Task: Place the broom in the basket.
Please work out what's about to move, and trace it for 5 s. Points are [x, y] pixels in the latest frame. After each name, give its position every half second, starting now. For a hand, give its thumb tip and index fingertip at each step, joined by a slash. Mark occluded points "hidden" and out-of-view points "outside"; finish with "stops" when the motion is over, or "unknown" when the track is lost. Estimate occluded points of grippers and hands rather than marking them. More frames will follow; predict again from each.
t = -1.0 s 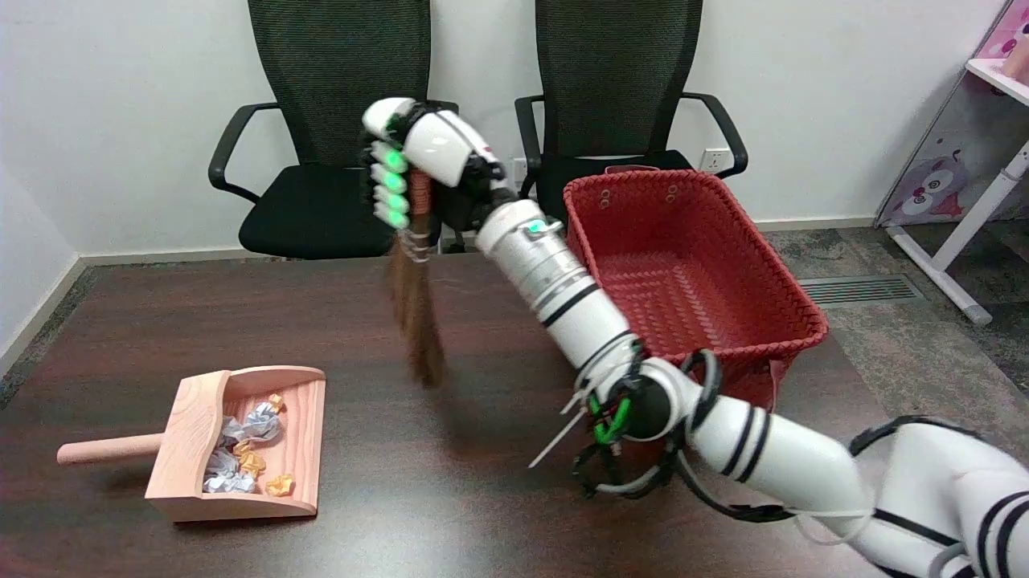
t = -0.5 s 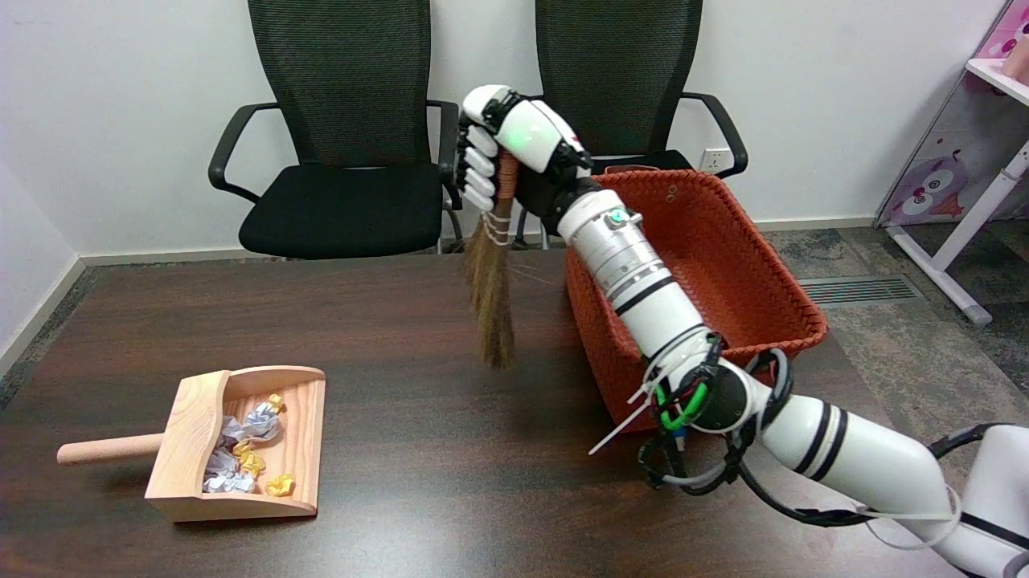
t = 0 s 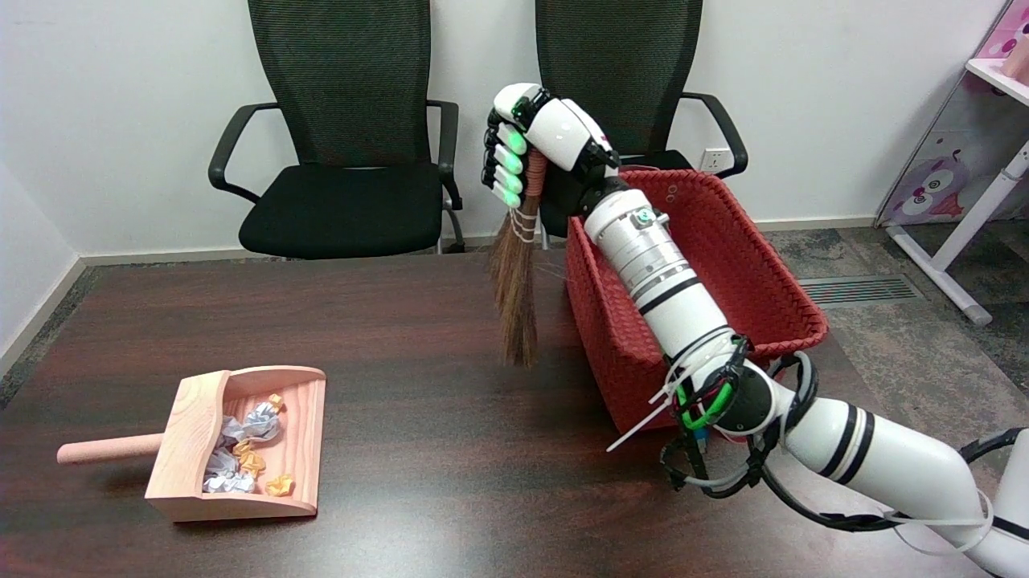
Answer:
brown straw hand broom: [519, 252] [520, 215] [538, 178] [623, 138] [687, 139] [680, 210] [637, 268] [621, 281] [605, 294] stops
white five-fingered robot hand: [510, 124]/[521, 148] [520, 67]/[532, 94] [547, 20]/[558, 46] [636, 7]/[647, 17] [701, 14]/[712, 19] [682, 89]/[690, 109] [626, 165]/[632, 180] [599, 219]/[583, 214] [571, 273]/[534, 247] [531, 244]/[515, 205] [557, 184]/[548, 123]

